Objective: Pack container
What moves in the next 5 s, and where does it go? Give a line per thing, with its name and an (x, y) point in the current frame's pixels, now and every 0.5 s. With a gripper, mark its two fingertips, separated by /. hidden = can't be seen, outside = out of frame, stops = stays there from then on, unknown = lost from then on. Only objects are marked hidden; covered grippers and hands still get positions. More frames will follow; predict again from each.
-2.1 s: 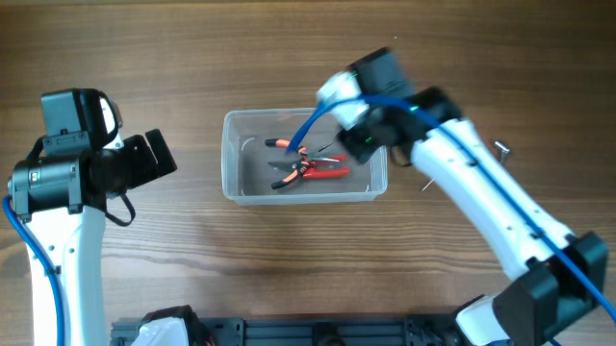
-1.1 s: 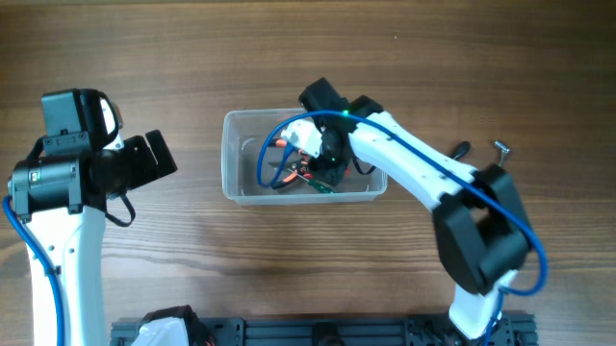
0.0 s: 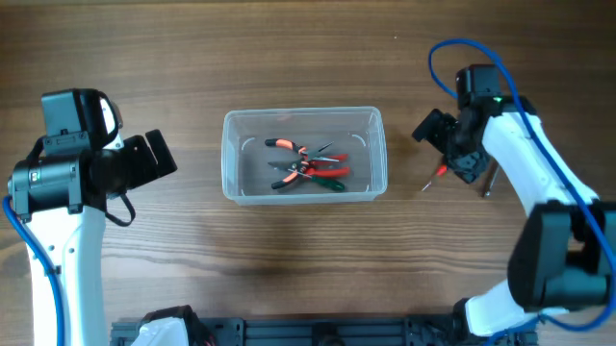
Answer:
red and black screwdriver: (447, 165) (447, 165) (447, 165) (447, 165) (447, 167) (443, 153) (398, 137) (330, 160) (315, 184) (317, 186) (321, 186)
robot's right gripper: (420, 141)/(454, 170) (441, 141)/(469, 172) (438, 146)/(466, 176) (445, 153)/(461, 170) (452, 160)/(455, 164) (451, 160)/(455, 164) (392, 95)/(399, 94) (302, 161)/(304, 155) (302, 185)/(305, 173) (310, 126)/(345, 98) (464, 98)/(511, 123)

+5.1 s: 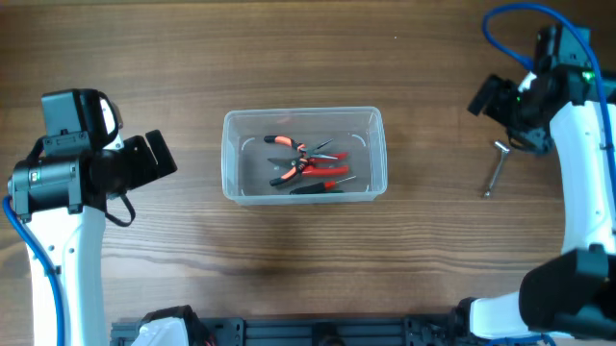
silver socket wrench: (497, 169) (497, 169) (497, 169) (496, 169) (493, 163) (488, 129) hidden hidden (284, 182) stops
robot's left gripper: (112, 177)/(165, 155) (113, 178)/(165, 156) (113, 178)/(165, 156) (113, 178)/(165, 156) (113, 179)/(166, 157) (113, 179)/(165, 157) (113, 179)/(166, 157) (113, 179)/(166, 157) (113, 179)/(166, 157) (113, 179)/(165, 157) (118, 154)/(171, 134)
robot's right gripper: (475, 109)/(519, 137) (476, 150)/(514, 178) (470, 159)/(506, 184) (486, 168)/(493, 173) (490, 170)/(490, 171) (469, 96)/(469, 96) (307, 126)/(307, 126) (281, 173)/(281, 172) (284, 182)/(284, 178) (287, 173)/(290, 161) (384, 45)/(438, 17)

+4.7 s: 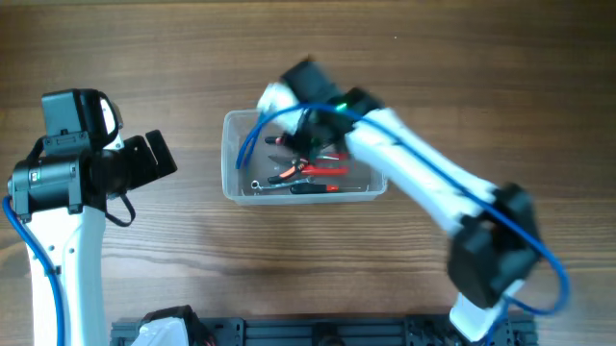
robot's left gripper: (112, 177)/(165, 155) (126, 112)/(180, 96) (130, 111)/(190, 100) (107, 200)/(168, 183) (103, 218)/(162, 196) (104, 218)/(162, 196) (103, 218)/(161, 196) (103, 219)/(161, 196) (103, 219)/(161, 196) (103, 219)/(161, 196) (105, 229)/(163, 208)
robot's right gripper: (290, 135)/(305, 112) (438, 30)/(498, 13) (517, 62)/(578, 71) (472, 167)/(535, 168) (458, 192)/(516, 193) (458, 192)/(515, 193) (461, 208)/(522, 205) (440, 176)/(497, 170) (432, 184)/(485, 178) stops

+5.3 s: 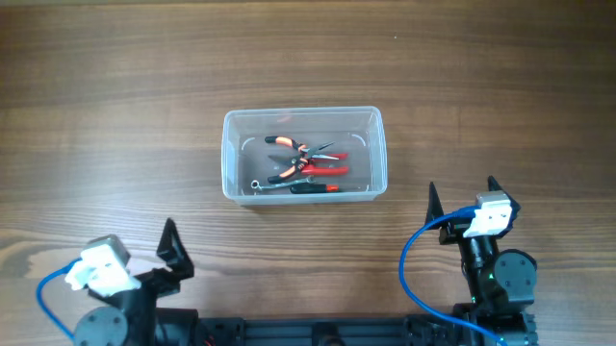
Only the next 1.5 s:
robot's left gripper: (116, 235)/(172, 219) (159, 186)/(207, 182) (165, 185)/(213, 183) (165, 185)/(213, 183)

